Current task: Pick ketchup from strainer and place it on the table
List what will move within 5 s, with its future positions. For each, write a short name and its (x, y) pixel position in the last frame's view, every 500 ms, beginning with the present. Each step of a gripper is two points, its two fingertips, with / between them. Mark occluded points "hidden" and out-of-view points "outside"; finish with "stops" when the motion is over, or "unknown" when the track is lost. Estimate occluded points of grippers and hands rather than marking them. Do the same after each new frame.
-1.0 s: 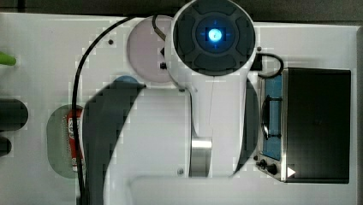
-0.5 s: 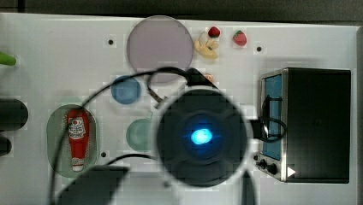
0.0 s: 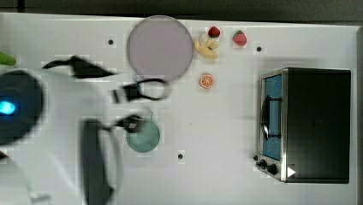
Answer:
red ketchup bottle: hidden (78, 138) (78, 138) (78, 138) hidden hidden (72, 137) (77, 124) hidden hidden (195, 119)
gripper: (131, 119)/(96, 104) (72, 130)/(39, 126) (62, 130)/(31, 130) (75, 137)/(48, 136) (86, 134)/(62, 131) (81, 131)/(64, 130) (82, 138)/(64, 137) (74, 115)/(51, 109) (144, 91)/(125, 82) (212, 112)/(197, 99) (205, 124)/(191, 114)

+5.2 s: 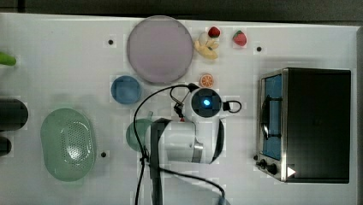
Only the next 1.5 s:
gripper: (201, 125)/(183, 114) (198, 126)/(178, 114) (211, 102)/(187, 84) (221, 99)/(190, 69)

